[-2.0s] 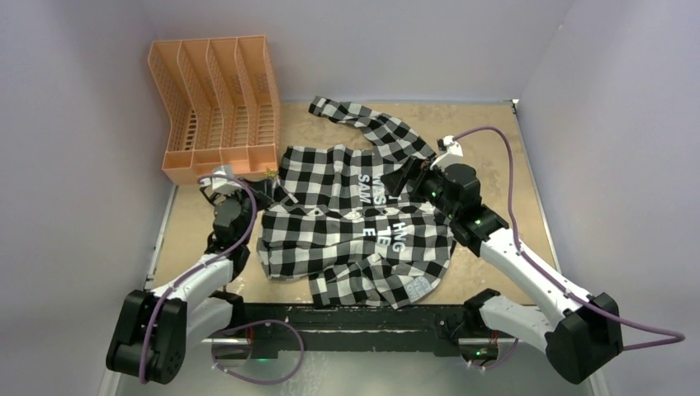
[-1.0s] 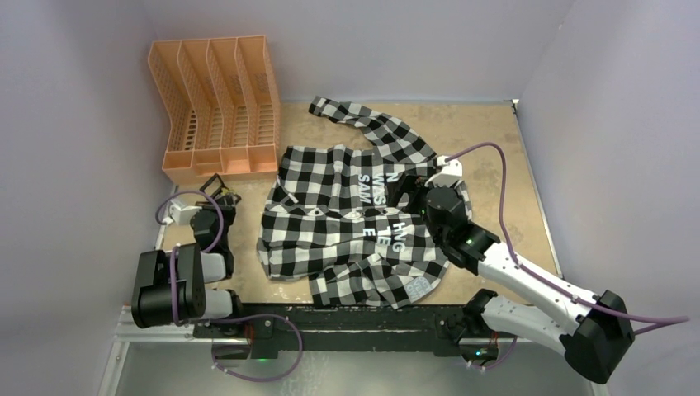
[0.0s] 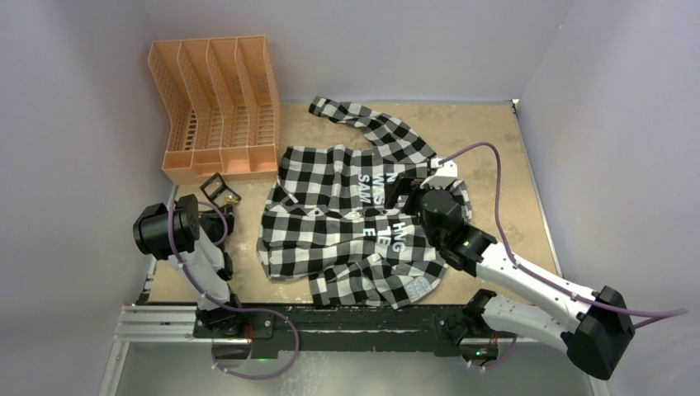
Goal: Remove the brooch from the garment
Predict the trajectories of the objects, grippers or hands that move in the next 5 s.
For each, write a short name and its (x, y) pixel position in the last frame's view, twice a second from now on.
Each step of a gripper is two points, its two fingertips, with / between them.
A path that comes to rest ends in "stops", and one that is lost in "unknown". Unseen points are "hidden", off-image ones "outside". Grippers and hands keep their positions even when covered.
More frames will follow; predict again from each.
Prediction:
robot's left gripper: (230, 203)/(230, 202) (227, 202)/(227, 202) (222, 197)/(222, 196) (219, 199)/(219, 198) (219, 197)/(220, 196) (220, 200)/(220, 197) (216, 195)/(216, 190) (206, 190)/(207, 183) (210, 205)/(216, 194) (231, 211)/(238, 202) (226, 204)/(233, 194)

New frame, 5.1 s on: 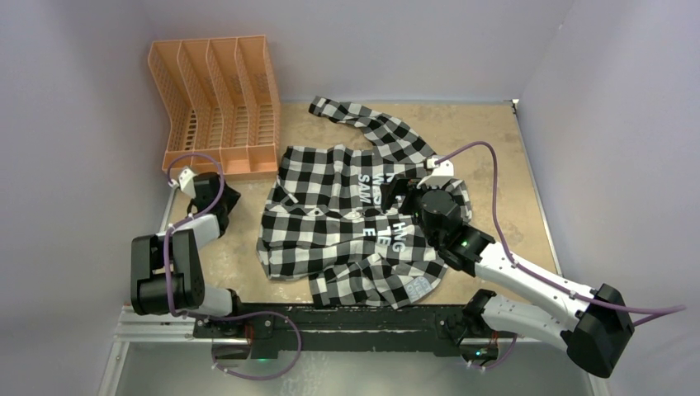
robot's left gripper: (225, 202)/(232, 192) (225, 200)/(233, 190) (228, 202)/(236, 193) (226, 201)/(234, 192) (227, 202)/(236, 192) (229, 201)/(237, 192) (225, 203)/(234, 194) (225, 200)/(234, 191) (205, 173)/(220, 164) (203, 177)/(240, 171) (167, 201)/(207, 190)
robot's right gripper: (382, 184)/(413, 184) (382, 184)/(413, 184) (382, 184)/(413, 184) (382, 184)/(413, 184) (382, 184)/(413, 184) (382, 184)/(413, 184) (382, 184)/(413, 184) (382, 184)/(413, 184) (393, 184)/(426, 186) (416, 181)/(450, 189) (464, 168)/(500, 185)

